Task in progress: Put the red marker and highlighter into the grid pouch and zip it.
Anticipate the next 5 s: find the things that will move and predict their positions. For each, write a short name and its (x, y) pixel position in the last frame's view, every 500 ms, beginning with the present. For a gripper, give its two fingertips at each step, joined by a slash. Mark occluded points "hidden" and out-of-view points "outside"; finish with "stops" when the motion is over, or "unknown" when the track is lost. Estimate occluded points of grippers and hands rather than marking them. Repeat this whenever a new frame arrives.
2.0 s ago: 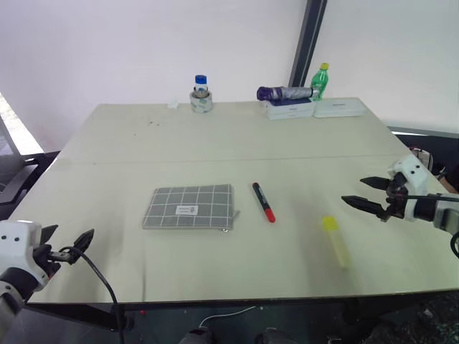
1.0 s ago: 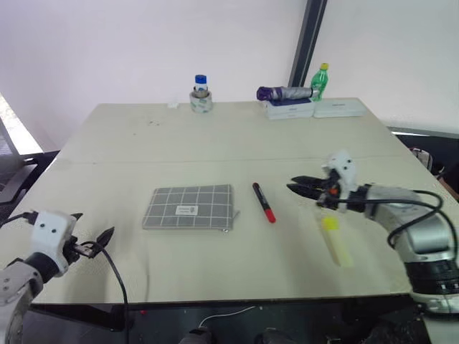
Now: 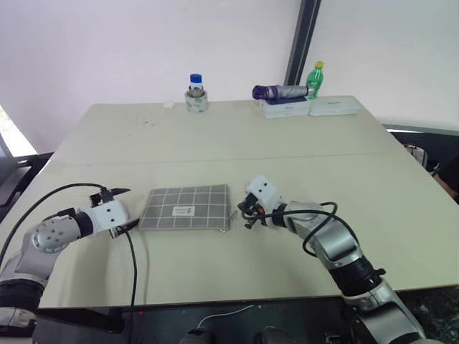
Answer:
gray grid zipper pouch: (186, 208) (188, 212) (189, 214) (186, 214) (185, 215) (189, 217) (186, 212) (182, 205) (174, 190) (186, 188) (194, 187)
left gripper: (131, 190)/(141, 219) (155, 199)/(156, 235) (165, 206)/(170, 239) (131, 214)/(138, 247) (133, 194)/(141, 224) (148, 203)/(150, 236) (152, 205)/(153, 230) (151, 207)/(154, 221) (150, 203)/(154, 206) (164, 201)/(169, 204) (175, 200)/(180, 203)
right gripper: (239, 204)/(237, 206) (233, 207)/(232, 209) (234, 204)/(232, 206) (234, 204)/(232, 206) (229, 204)/(228, 206) (232, 202)/(231, 204) (235, 195)/(233, 197) (237, 185)/(235, 188) (243, 168)/(241, 170) (239, 162)/(229, 171) (230, 165)/(221, 173)

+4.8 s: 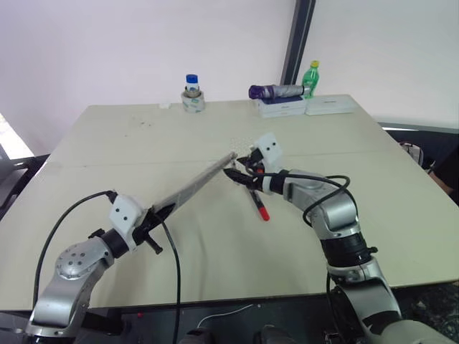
gray grid zipper pouch: (190, 188) (200, 187) (215, 184) (204, 177) (197, 175) (202, 177) (207, 179) (212, 181) (219, 185) (214, 182) (215, 181)
red and black marker: (257, 201) (257, 201) hidden (257, 201) (257, 201) (263, 184) (263, 171) (257, 179) (258, 190) (268, 175) (265, 174)
left gripper: (171, 201)/(176, 204) (182, 200)/(188, 203) (191, 200)/(196, 204) (181, 194)/(186, 197) (174, 194)/(178, 197) (176, 195)/(181, 199) (180, 197)/(185, 200) (186, 199)/(191, 204) (191, 200)/(195, 204) (186, 197)/(191, 201) (186, 196)/(191, 201)
right gripper: (236, 159)/(223, 170) (222, 173)/(217, 178) (200, 201)/(198, 203) (233, 187)/(225, 198) (254, 194)/(249, 209) (270, 184)/(266, 194) (275, 173)/(272, 179) (269, 179)/(267, 185) (268, 187)/(267, 194) (280, 175)/(277, 181) (279, 174)/(276, 180)

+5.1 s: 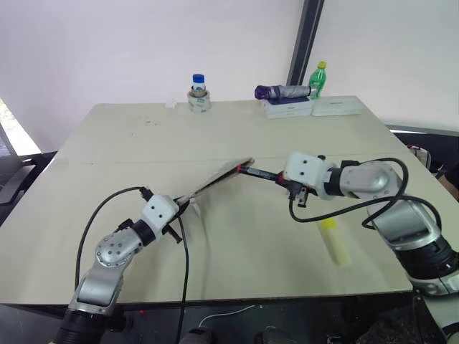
gray grid zipper pouch: (215, 181) (229, 193) (235, 193) (228, 180) (235, 179) (237, 180) (244, 186) (252, 188) (256, 186) (253, 179) (254, 166)
red and black marker: (264, 175) (247, 191) (243, 193) (237, 173) (243, 174) (245, 175) (251, 182) (257, 186) (264, 184) (264, 176) (268, 157)
yellow highlighter: (334, 239) (334, 239) (334, 239) (334, 239) (335, 240) (320, 199) (289, 182) (282, 183) (270, 187) hidden hidden
left gripper: (186, 196)/(191, 201) (198, 199)/(201, 203) (203, 202)/(206, 206) (199, 193)/(204, 196) (204, 192)/(209, 195) (205, 193)/(210, 196) (210, 195)/(215, 199) (216, 197)/(219, 202) (221, 198)/(225, 203) (220, 191)/(225, 195) (228, 180)/(234, 183)
right gripper: (278, 175)/(275, 181) (251, 188)/(251, 193) (244, 174)/(246, 198) (316, 207)/(307, 228) (339, 225)/(328, 251) (328, 197)/(323, 210) (295, 177)/(293, 188) (285, 177)/(284, 188) (271, 170)/(271, 194) (270, 157)/(265, 188) (260, 169)/(244, 188)

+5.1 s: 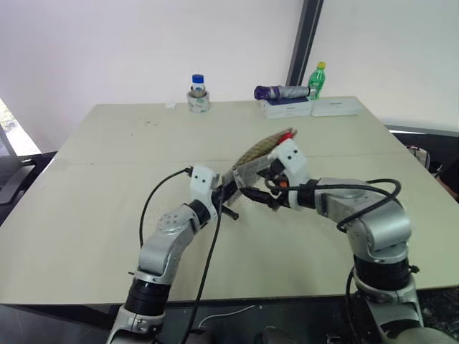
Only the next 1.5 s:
gray grid zipper pouch: (255, 163) (261, 166) (249, 183) (236, 188)
left gripper: (231, 178)/(237, 181) (239, 180)/(245, 183) (224, 190)/(230, 193) (210, 198)/(217, 201)
right gripper: (256, 173)/(239, 189) (245, 178)/(242, 181) (296, 154)/(293, 156) (296, 156)/(294, 158)

